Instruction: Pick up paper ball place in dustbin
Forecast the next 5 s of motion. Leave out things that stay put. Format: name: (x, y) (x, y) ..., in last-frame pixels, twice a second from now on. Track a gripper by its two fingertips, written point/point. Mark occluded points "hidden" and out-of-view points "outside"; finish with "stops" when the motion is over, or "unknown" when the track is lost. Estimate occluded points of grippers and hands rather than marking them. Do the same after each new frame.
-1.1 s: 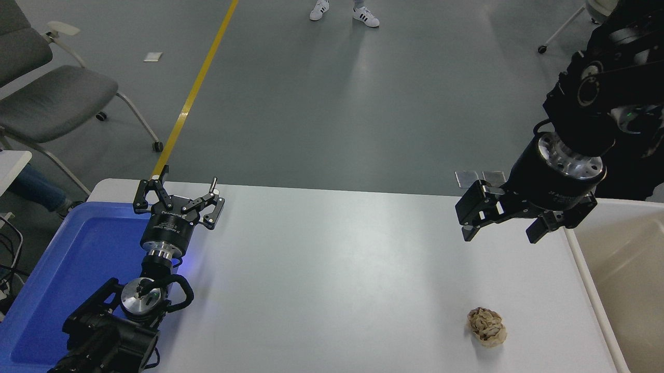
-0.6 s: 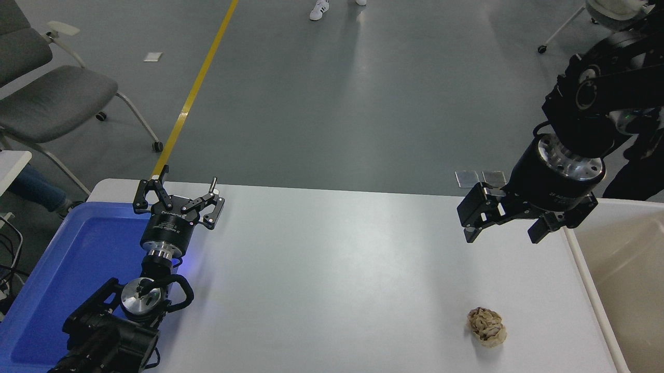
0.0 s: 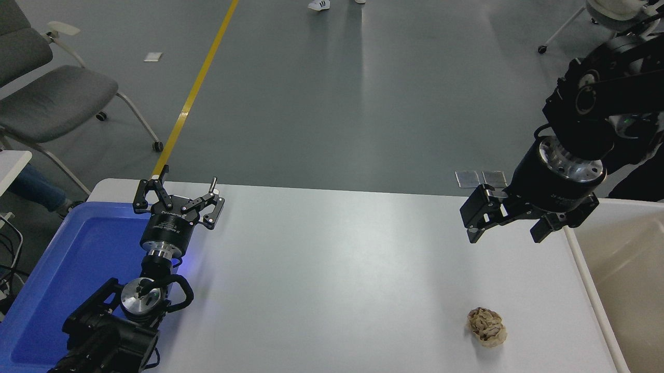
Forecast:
crumpled brown paper ball: (487, 326) (487, 326) (487, 326) (487, 326) (488, 327) (490, 327) (491, 326) (500, 317) (539, 278) (605, 207) (661, 160)
robot's right gripper: (478, 235)/(536, 235) (493, 253)/(545, 251) (487, 300)/(532, 296) (482, 318)/(524, 313) (480, 321)/(522, 317) (483, 327)/(523, 323) (496, 332)/(496, 332) (502, 323)/(502, 323) (542, 283)/(542, 283) (608, 213)/(608, 213) outside

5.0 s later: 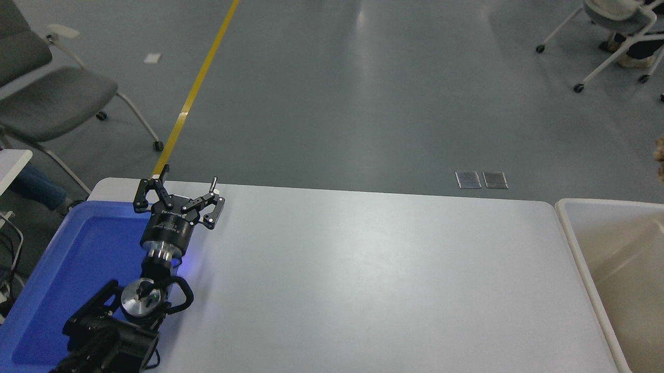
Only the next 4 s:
crumpled brown paper ball: (662, 159) hidden (662, 214) (647, 282) (633, 298) hidden hidden hidden hidden
robot's right gripper: outside outside outside (650, 287)/(650, 287) (648, 281)/(649, 323) (650, 280)/(650, 321) (659, 263)/(657, 305) (658, 211)/(651, 251) (605, 137)/(581, 174)

